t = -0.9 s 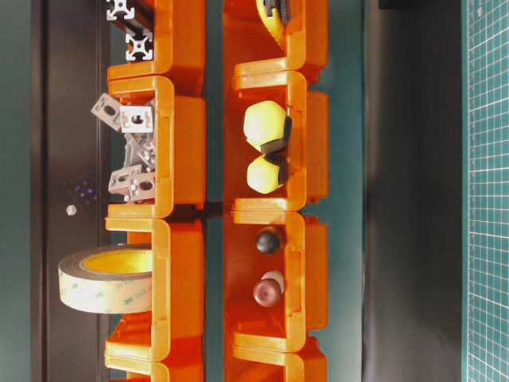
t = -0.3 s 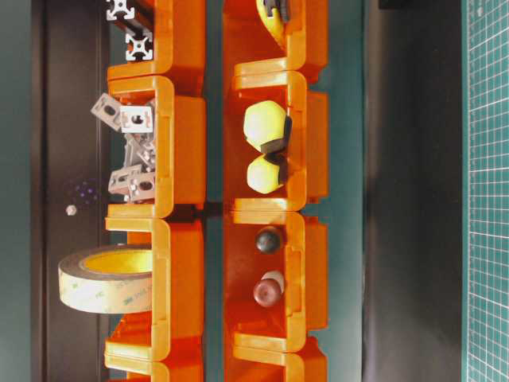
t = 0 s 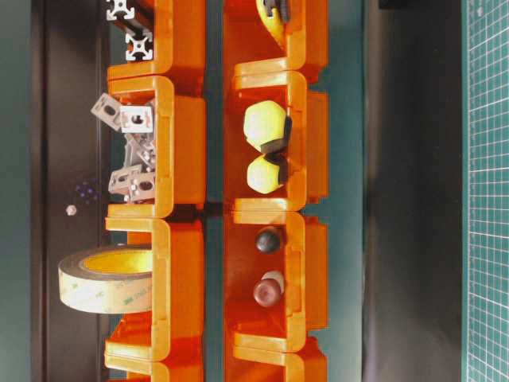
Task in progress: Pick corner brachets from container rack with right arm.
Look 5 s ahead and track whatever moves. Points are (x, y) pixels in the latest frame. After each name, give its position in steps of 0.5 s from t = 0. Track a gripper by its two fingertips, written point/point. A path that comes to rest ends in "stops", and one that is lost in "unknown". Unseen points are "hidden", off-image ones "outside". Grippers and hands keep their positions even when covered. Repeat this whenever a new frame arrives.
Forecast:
black robot gripper: outside outside outside outside (70, 144)/(67, 141) (121, 154)/(117, 150) (141, 154)/(137, 150) (149, 156)/(144, 153) (150, 156)/(147, 153) (148, 155)/(145, 153) (137, 153)/(134, 151)

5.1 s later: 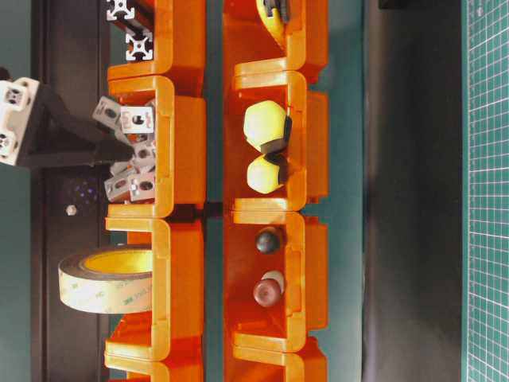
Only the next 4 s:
grey metal corner bracket: (125, 153) (110, 152) (94, 147) (2, 135) hidden hidden (262, 29) (416, 115) (507, 166)
black robot gripper: (134, 153)/(131, 150) (116, 155)/(113, 153) (93, 150)/(91, 147) outside outside outside (258, 21)/(256, 17) (416, 103)/(415, 95) (507, 151)/(507, 142)

